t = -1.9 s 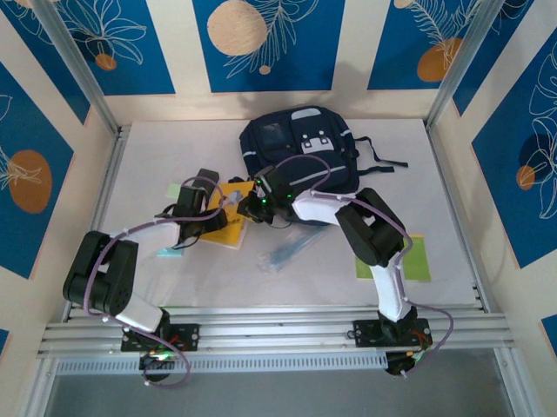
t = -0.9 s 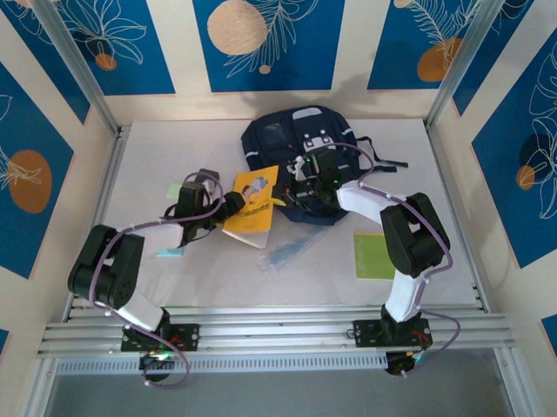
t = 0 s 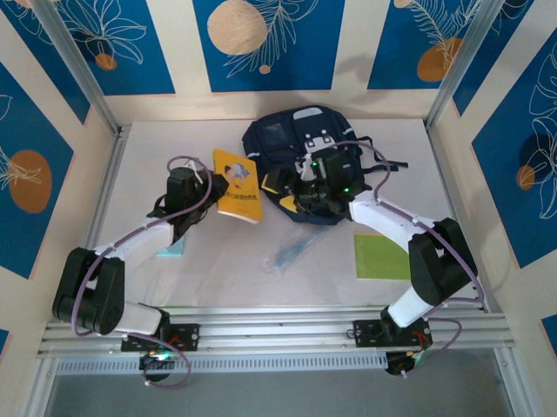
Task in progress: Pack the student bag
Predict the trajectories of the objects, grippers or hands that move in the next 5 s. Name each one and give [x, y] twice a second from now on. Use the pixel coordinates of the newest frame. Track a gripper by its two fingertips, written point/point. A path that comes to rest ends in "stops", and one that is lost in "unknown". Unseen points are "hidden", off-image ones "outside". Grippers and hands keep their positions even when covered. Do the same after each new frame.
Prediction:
yellow illustrated book: [238, 185] [223, 173] [220, 172] [218, 173] [219, 171] [286, 153] [363, 159] [384, 168] [388, 167] [409, 173] [358, 176]
robot's left gripper: [224, 182]/[226, 180] [212, 172]/[213, 169] [213, 173]/[214, 171] [211, 172]/[212, 170] [206, 176]/[208, 171] [233, 164]/[251, 157] [292, 167]/[311, 176] [305, 177]/[323, 194] [315, 190]/[315, 190] [309, 160]/[309, 160] [305, 137]/[305, 137]
robot's right gripper: [264, 186]/[281, 201] [233, 184]/[244, 207] [223, 183]/[228, 207] [216, 182]/[219, 207] [223, 190]/[223, 191] [286, 169]/[287, 172] [363, 174]/[365, 177] [379, 185]/[380, 188] [383, 182]/[384, 185] [414, 183]/[414, 187] [346, 193]/[347, 196]

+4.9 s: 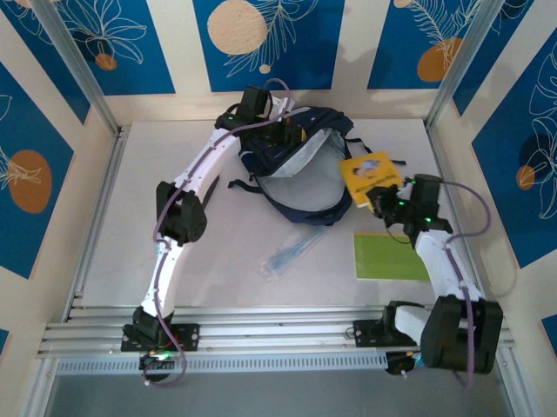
yellow illustrated book: [371, 179] [306, 164] hidden hidden hidden hidden hidden hidden hidden hidden hidden
green notebook: [393, 256] [393, 256] [393, 256] [393, 256] [393, 256] [393, 257] [387, 251] [383, 243] [381, 238] [376, 231] [365, 220]
navy backpack: [298, 164] [298, 165] [291, 165] [283, 166] stops
clear plastic packet with blue contents: [293, 250] [293, 250] [288, 253] [283, 257] stops
robot's left gripper: [304, 137]/[304, 137] [305, 142]/[305, 142] [301, 145]/[302, 145] [286, 160]/[288, 160] [268, 171]/[281, 171] [269, 172]/[281, 172] [268, 172]/[280, 172] [271, 174]/[283, 174] [288, 181]/[300, 181] [331, 205]/[341, 206] [338, 202]/[348, 203]
robot's right gripper: [366, 194]/[367, 197] [302, 175]/[303, 177] [298, 169]/[306, 183] [338, 205]/[356, 222] [363, 247]/[382, 271] [364, 262]/[378, 288] [367, 270]/[373, 280] [368, 262]/[369, 262] [369, 243]/[378, 259] [370, 236]/[382, 252] [352, 227]/[366, 238]

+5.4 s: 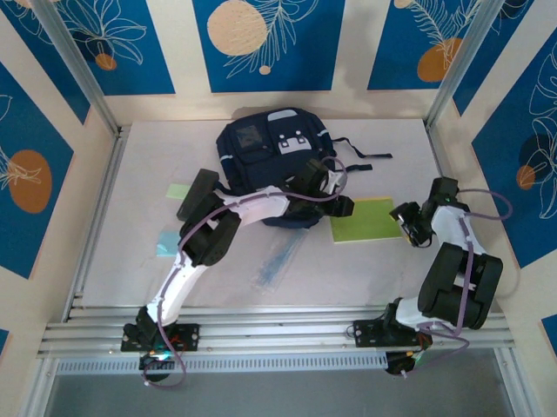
green notebook: [366, 220] [366, 219] [365, 215] [360, 202] [355, 189] [338, 182] [316, 187] [313, 196] [309, 195] [302, 181] [295, 166]
robot's left gripper: [345, 212]/[355, 213] [343, 222]/[353, 223] [342, 223]/[352, 224] [342, 223]/[352, 224] [323, 171]/[334, 170] [306, 151]/[315, 148] [313, 166]/[318, 160] [308, 174]/[310, 172] [309, 180]/[309, 179] [286, 144]/[286, 144] [276, 145]/[276, 144]
robot's right gripper: [393, 218]/[405, 234] [389, 220]/[400, 238] [385, 205]/[394, 221] [379, 206]/[381, 210] [384, 178]/[385, 179] [355, 165]/[355, 165] [330, 169]/[330, 169] [333, 185]/[333, 185] [326, 181]/[337, 189] [310, 195]/[325, 215] [292, 176]/[298, 198]

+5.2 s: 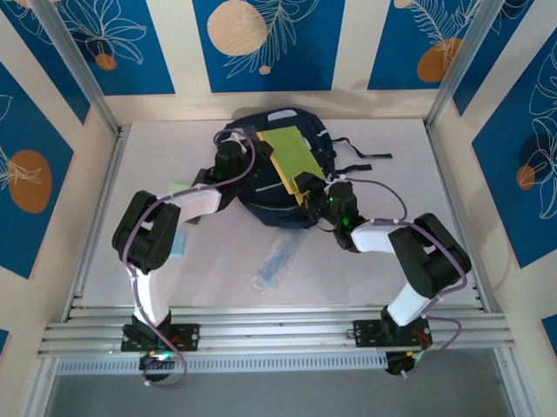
green notebook: [292, 161] [343, 155] [389, 160] [403, 171] [406, 174] [366, 176] [315, 169] hidden hidden hidden hidden
navy backpack: [279, 166] [279, 166] [279, 166] [279, 166] [279, 168] [281, 169] [286, 169] [290, 170] stops
robot's left gripper: [274, 146]/[274, 146] [276, 156]/[286, 149] [297, 167]/[316, 176] [289, 180]/[308, 195] [302, 185]/[302, 185] [300, 145]/[301, 145] [307, 141]/[308, 141] [312, 141]/[313, 141] [311, 139]/[317, 137] [264, 168]/[276, 162] [234, 190]/[246, 181]
robot's right gripper: [294, 176]/[296, 187] [329, 170]/[329, 171] [387, 182]/[387, 183] [398, 190]/[398, 191] [404, 193]/[404, 194] [370, 200]/[371, 201] [311, 179]/[311, 180] [289, 169]/[294, 177] [314, 181]/[326, 195] [315, 200]/[330, 212] [294, 202]/[311, 212]

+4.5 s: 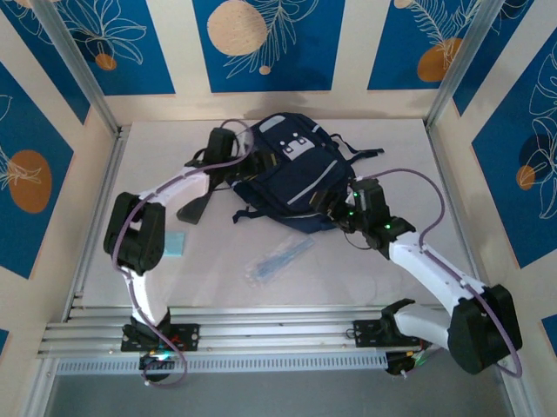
navy backpack: [292, 172] [292, 172] [294, 171] [300, 170] [305, 171] [306, 171] [312, 171] [312, 171] [308, 171] stops
robot's left gripper: [263, 169]/[275, 162] [234, 190]/[246, 181] [244, 182]/[244, 182] [256, 175]/[256, 175] [262, 182]/[262, 181] [264, 179]/[264, 179] [267, 177]/[267, 177] [265, 177]/[266, 177] [262, 161]/[266, 157] [262, 200]/[273, 189] [279, 198]/[279, 198]
robot's right gripper: [314, 201]/[330, 212] [294, 202]/[311, 212] [277, 207]/[293, 213] [261, 210]/[271, 213] [256, 204]/[272, 206] [277, 197]/[278, 197] [278, 207]/[279, 207] [295, 225]/[296, 225] [311, 226]/[312, 227] [277, 216]/[278, 217] [286, 228]/[287, 228]

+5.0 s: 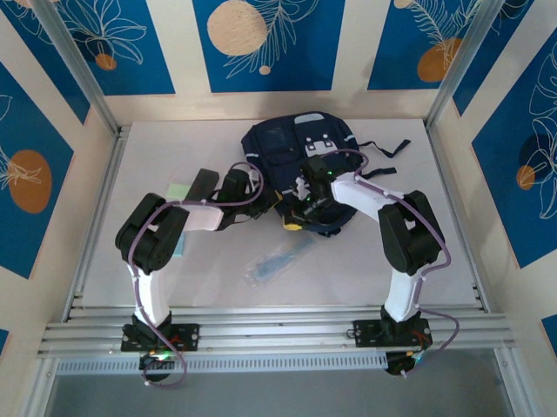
navy backpack: [304, 170] [302, 171] [292, 166] [285, 162] [287, 162] [284, 163] [282, 163] [282, 164] [282, 166] stops
robot's left gripper: [279, 198]/[279, 197] [271, 196]/[271, 196] [239, 190]/[256, 177] [254, 215]/[264, 203] [264, 205]/[265, 204] [257, 206]/[258, 205] [256, 204]/[258, 203] [253, 209]/[255, 208] [246, 210]/[247, 209] stops
robot's right gripper: [286, 227]/[286, 228] [339, 220]/[340, 220] [294, 207]/[295, 207] [270, 206]/[271, 207] [300, 219]/[301, 219] [336, 203]/[337, 203] [340, 188]/[341, 188] [327, 196]/[338, 197] [322, 152]/[333, 154] [309, 169]/[318, 172] [291, 196]/[299, 198]

